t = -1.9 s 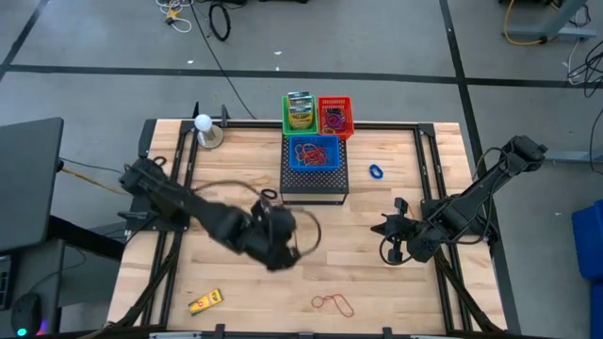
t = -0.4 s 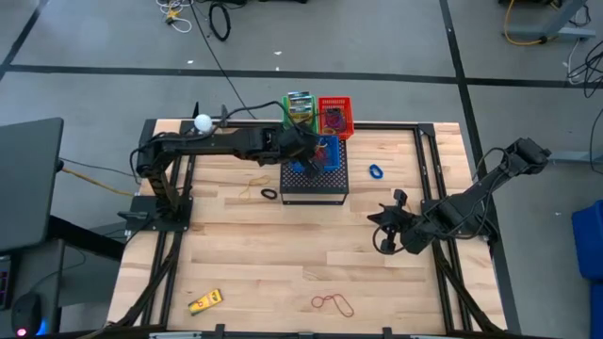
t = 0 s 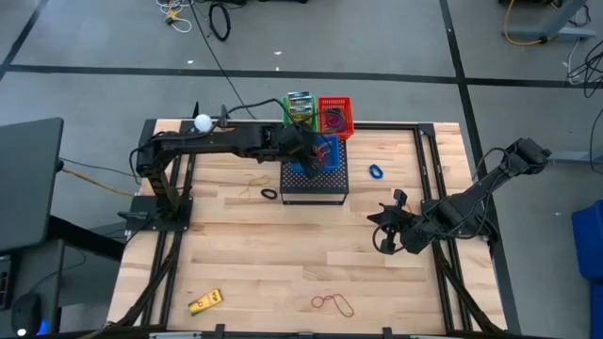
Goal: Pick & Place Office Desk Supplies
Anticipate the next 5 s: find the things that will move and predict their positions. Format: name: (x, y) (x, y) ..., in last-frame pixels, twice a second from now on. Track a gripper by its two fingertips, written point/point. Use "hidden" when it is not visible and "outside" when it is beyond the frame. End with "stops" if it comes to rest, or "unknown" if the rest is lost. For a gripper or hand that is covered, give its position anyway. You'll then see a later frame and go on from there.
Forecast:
blue hair tie: (376, 171) (376, 171) (376, 171) (376, 171) (376, 171) (376, 171) (376, 171) (377, 159) (361, 128) (340, 110) (333, 119)
robot's left gripper: (311, 147)/(317, 154) (287, 136)/(289, 138) (273, 166)/(273, 166) (268, 180)/(268, 180) (268, 181)/(268, 182) (266, 173)/(267, 174) stops
robot's right gripper: (368, 218)/(368, 217) (368, 218)/(368, 218) (366, 209)/(367, 209) (380, 168)/(380, 168) (383, 169)/(388, 169) (380, 172)/(387, 170) (378, 169)/(384, 167) (380, 170)/(381, 170) (375, 116)/(376, 116) (339, 115)/(340, 114) (339, 112)/(347, 108)

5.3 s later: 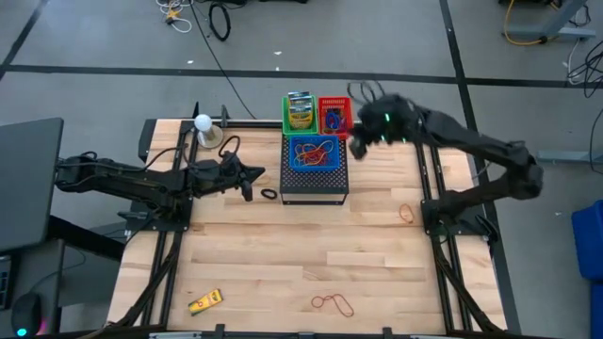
yellow rubber band: (253, 187) (253, 187) (253, 187) (253, 186) (256, 175) (273, 155) (302, 145) (320, 142) (316, 152) (314, 153) (310, 154)
robot's left gripper: (265, 169)/(265, 170) (249, 178)/(250, 179) (247, 182)/(252, 184) (247, 185)/(248, 185) (255, 175)/(255, 175) (275, 144)/(275, 144) (303, 130)/(303, 130) (320, 132)/(320, 132) (313, 142)/(313, 144) (311, 139)/(315, 146) (308, 136)/(312, 142)
robot's right gripper: (347, 129)/(349, 127) (351, 186)/(351, 186) (352, 185)/(352, 185) (352, 184)/(353, 183) stops

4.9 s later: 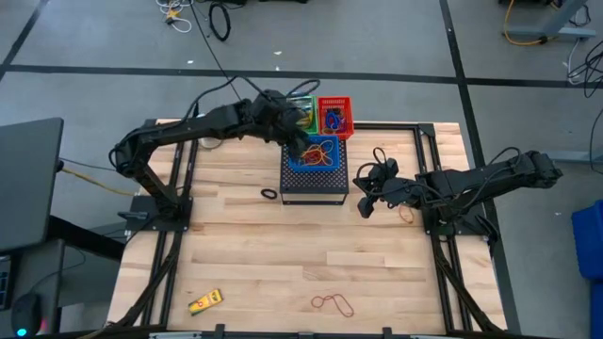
robot's left gripper: (308, 136)/(312, 142) (311, 135)/(315, 140) (307, 128)/(309, 133) (316, 128)/(316, 131) (287, 149)/(287, 149) (254, 212)/(254, 212) (218, 268)/(218, 271) (204, 300)/(207, 312) (209, 293)/(215, 308) (214, 296)/(218, 307) (216, 285)/(220, 294)
robot's right gripper: (353, 181)/(354, 180) (354, 176)/(354, 176) (354, 175)/(354, 174) (353, 174)/(354, 174) (351, 171)/(352, 171) (351, 171)/(352, 171) (352, 171)/(352, 171) (352, 172)/(352, 171) (352, 172)/(352, 171) (353, 168)/(353, 167) (353, 166)/(353, 165)

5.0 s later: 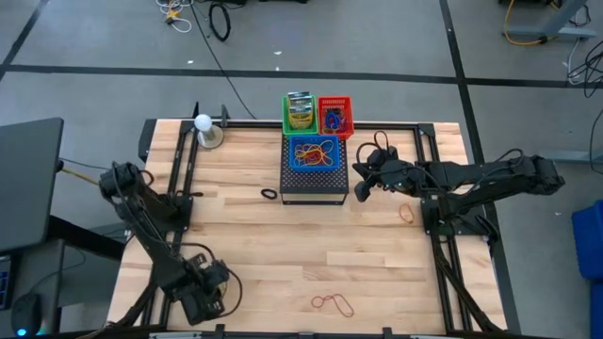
small yellow packet: (209, 294) (221, 249) (242, 185) (279, 132) (297, 118) stops
robot's left gripper: (216, 285)/(220, 294) (228, 246)/(231, 255) (241, 172)/(247, 178) (286, 113)/(293, 117) (296, 106)/(303, 109) (297, 109)/(305, 112) (296, 108)/(306, 113) (293, 103)/(304, 109) (289, 136)/(290, 137) (273, 158)/(273, 159) (268, 156)/(268, 156)
robot's right gripper: (353, 166)/(353, 165) (352, 166)/(353, 165) (352, 166)/(353, 165) (352, 166)/(353, 165) (352, 166)/(353, 165) (352, 165)/(353, 165) (352, 165)/(352, 165) (352, 166)/(352, 165) (368, 173)/(368, 173) (394, 205)/(395, 205) (399, 213)/(403, 212)

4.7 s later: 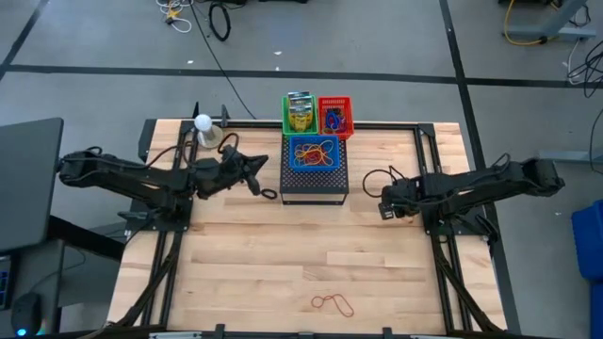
orange rubber band: (406, 214) (406, 214) (396, 204) (359, 182) (317, 157) hidden (314, 156) stops
robot's left gripper: (268, 156)/(268, 157) (268, 156)/(268, 157) (267, 160)/(267, 161) (261, 162)/(261, 162) (261, 161)/(261, 162) (261, 161)/(261, 161) (261, 161)/(261, 161) (261, 161)/(261, 161) (258, 154)/(258, 154) (251, 158)/(251, 158) (256, 181)/(260, 184)
robot's right gripper: (397, 212)/(400, 212) (397, 213)/(400, 213) (385, 207)/(386, 207) (355, 167)/(355, 167) (315, 149)/(315, 149) (307, 156)/(308, 153) (315, 150)/(320, 142) (334, 149)/(335, 148) (347, 155)/(348, 153) stops

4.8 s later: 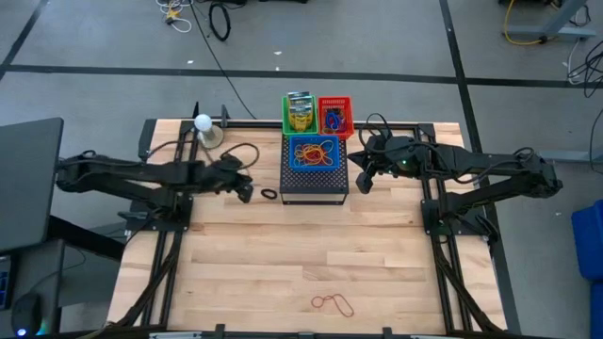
robot's left gripper: (250, 178)/(252, 179) (260, 183)/(266, 187) (260, 187)/(261, 187) (243, 189)/(244, 189) (242, 191)/(245, 194) (242, 183)/(245, 187) (253, 187)/(255, 191) (263, 189)/(265, 192) (263, 188)/(265, 191) (267, 186)/(273, 192) (265, 185)/(271, 191)

